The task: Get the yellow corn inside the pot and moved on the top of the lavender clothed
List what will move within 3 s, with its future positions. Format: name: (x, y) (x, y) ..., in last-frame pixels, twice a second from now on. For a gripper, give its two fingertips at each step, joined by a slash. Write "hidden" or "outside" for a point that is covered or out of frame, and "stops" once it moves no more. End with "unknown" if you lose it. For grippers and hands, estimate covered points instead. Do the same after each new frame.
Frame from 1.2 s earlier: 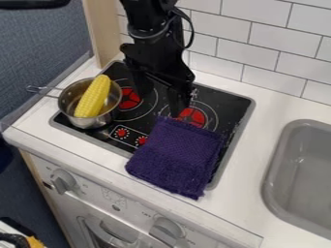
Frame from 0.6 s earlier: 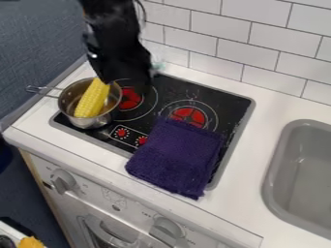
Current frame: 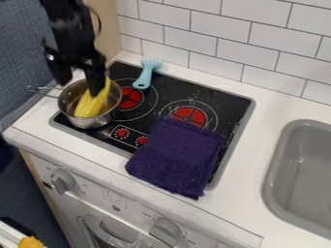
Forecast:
yellow corn: (93, 97) (91, 98) (101, 74) (142, 90) (192, 155) (183, 157) (176, 156)
robot gripper: (64, 84)/(95, 95) (74, 100)/(100, 108) (88, 77)/(113, 85) (128, 91)/(156, 103) (177, 153)/(206, 168) (167, 156)/(197, 170) (158, 154)/(191, 167)

